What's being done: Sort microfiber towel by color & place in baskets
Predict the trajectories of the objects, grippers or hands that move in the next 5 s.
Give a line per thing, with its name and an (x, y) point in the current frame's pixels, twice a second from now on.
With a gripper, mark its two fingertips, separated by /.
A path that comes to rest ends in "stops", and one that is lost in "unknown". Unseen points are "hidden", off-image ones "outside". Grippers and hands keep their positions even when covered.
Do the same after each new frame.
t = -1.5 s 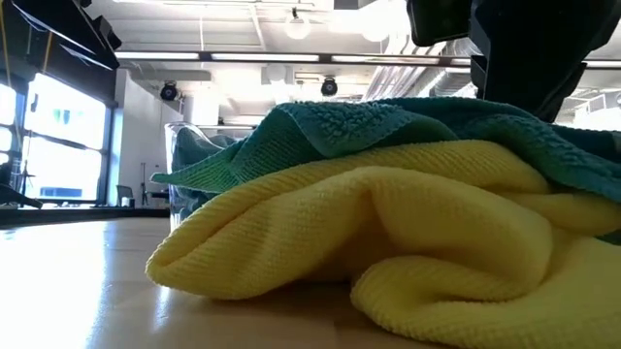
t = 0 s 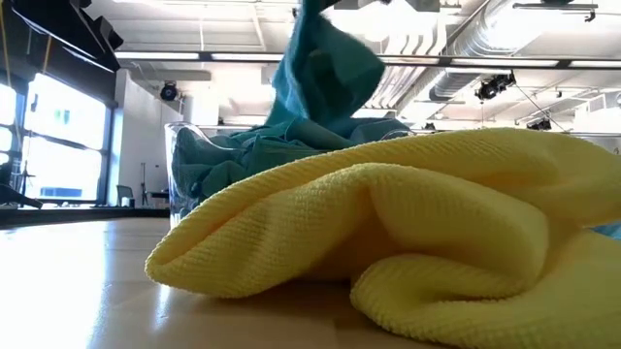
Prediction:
green-teal microfiber towel: (322, 82) (312, 125) (302, 150) (296, 149) (296, 144) (296, 143) (293, 149) (291, 147) (293, 142) stops
robot's right gripper: (317, 27)/(317, 27) (267, 157)/(267, 157) (258, 243)/(258, 243) (242, 195)/(253, 199) (251, 127)/(271, 142) (266, 131)/(274, 134) (268, 204)/(269, 204) (267, 212)/(269, 212) (260, 179)/(271, 180) (267, 123)/(290, 135) (321, 81)/(343, 100)

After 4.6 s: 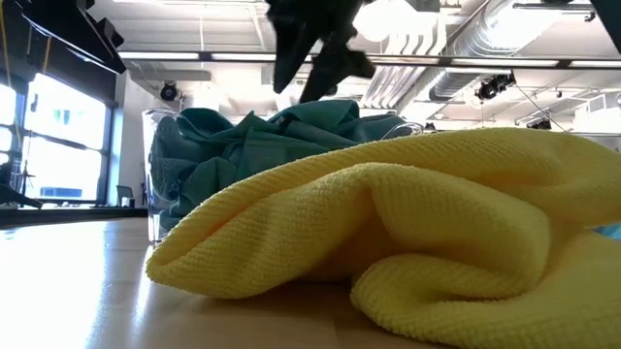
yellow microfiber towel: (422, 233) (422, 233) (422, 235) (438, 245) (514, 228) (512, 183) (510, 137) (513, 142) (518, 159) (517, 179) (511, 173)
robot's left gripper: (126, 70)/(114, 61) (126, 70)/(114, 61) (126, 70)/(114, 61) (125, 70)/(114, 61) (126, 69)/(115, 60) (133, 69)/(123, 61) (142, 69)/(134, 64) (143, 70)/(136, 65) stops
robot's right gripper: (277, 113)/(299, 126) (331, 70)/(353, 92) (391, 150)/(415, 161) (416, 341)/(439, 318) (500, 197)/(502, 196) (465, 70)/(465, 70) (509, 112)/(509, 112) (521, 156)/(522, 156) (519, 172)/(519, 172) (514, 230)/(516, 230) (501, 215)/(521, 214)

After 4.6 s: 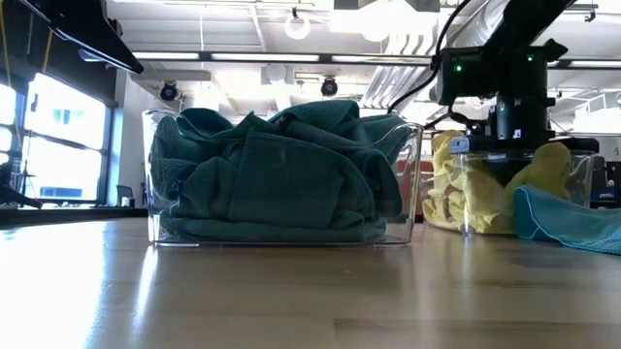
yellow microfiber towel: (516, 182) (510, 171) (504, 157) (507, 155) (512, 156) (512, 159) (509, 164) (509, 161) (509, 161) (509, 166) (509, 167)
robot's right gripper: (514, 231)/(518, 231) (498, 208)/(519, 207) (488, 160)/(512, 161) (475, 157)/(498, 157) (477, 150)/(501, 154) (502, 161)/(528, 160) (486, 181)/(503, 179) (497, 148)/(517, 150) (468, 136)/(478, 139) (480, 183)/(480, 182) (476, 207)/(476, 207)

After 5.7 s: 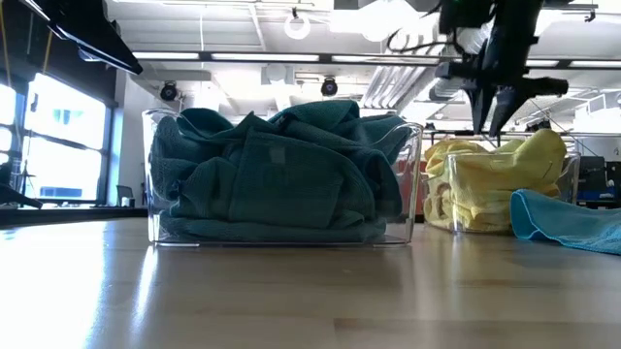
blue-teal microfiber towel: (586, 223) (586, 223) (586, 223) (578, 219) (564, 211) (538, 150) (484, 131) (414, 93) (358, 58) (329, 38) (326, 38)
robot's left gripper: (144, 70)/(140, 65) (142, 70)/(138, 64) (137, 70)/(131, 63) (135, 71)/(129, 61) (174, 25)/(171, 7) outside outside outside outside outside outside
robot's right gripper: (474, 150)/(486, 152) (467, 120)/(485, 129) (586, 167)/(617, 165) outside outside (526, 124)/(527, 124) (457, 80)/(457, 80) (376, 54)/(376, 54) (331, 2)/(331, 2) outside outside

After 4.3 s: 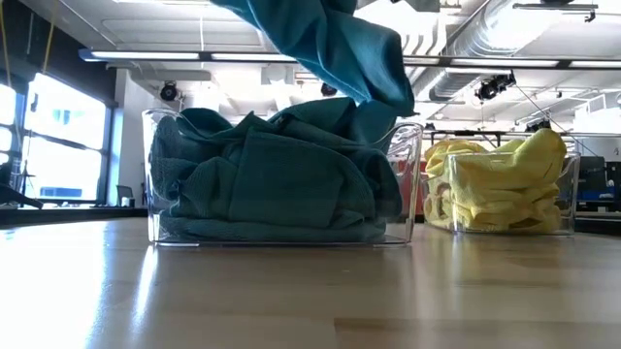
green-teal microfiber towel: (296, 141) (296, 141) (296, 141) (296, 141) (296, 144) (296, 147) (296, 155) (302, 169) (309, 169) (312, 166) (315, 162)
blue-teal microfiber towel: (330, 41) (328, 34) (324, 43) (309, 34) (305, 61) (302, 88) (309, 114) (315, 144) (321, 144) (326, 134) (330, 124)
clear basket of teal towels: (282, 181) (282, 181) (282, 181) (282, 181) (282, 181) (282, 181) (282, 181) (290, 182) (296, 182) (299, 182) (302, 182)
robot's left gripper: outside outside outside outside outside (274, 43)/(274, 43) (316, 129)/(316, 129) (334, 191)/(334, 191) (350, 187)/(355, 184) (344, 146)/(356, 134) (319, 73)/(328, 58)
robot's right gripper: outside outside outside outside (384, 26)/(388, 43) (382, 26)/(388, 41) (416, 29)/(421, 46) (474, 10)/(476, 31) (485, 12)/(487, 32) (491, 22)/(492, 40) (482, 25)/(485, 41)

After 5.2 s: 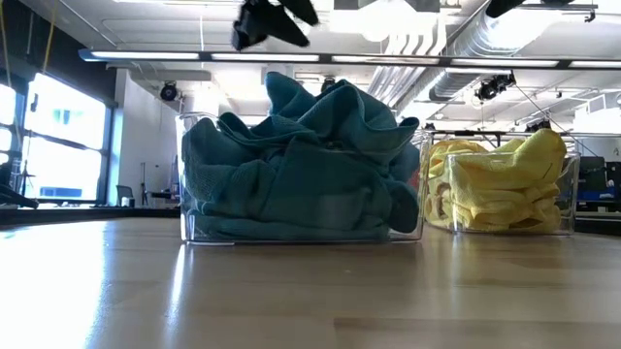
robot's left gripper: (311, 47)/(319, 30) outside outside (168, 45)/(168, 45) (159, 87)/(159, 87) (160, 98)/(160, 98) stops
robot's right gripper: (482, 26)/(484, 41) (474, 26)/(479, 41) (463, 34)/(470, 48) (447, 49)/(456, 61) (447, 60)/(453, 66) (469, 110)/(469, 110) (489, 148)/(489, 148) (528, 86)/(528, 86) (511, 106)/(511, 106) (509, 111)/(509, 111) (513, 136)/(513, 136)

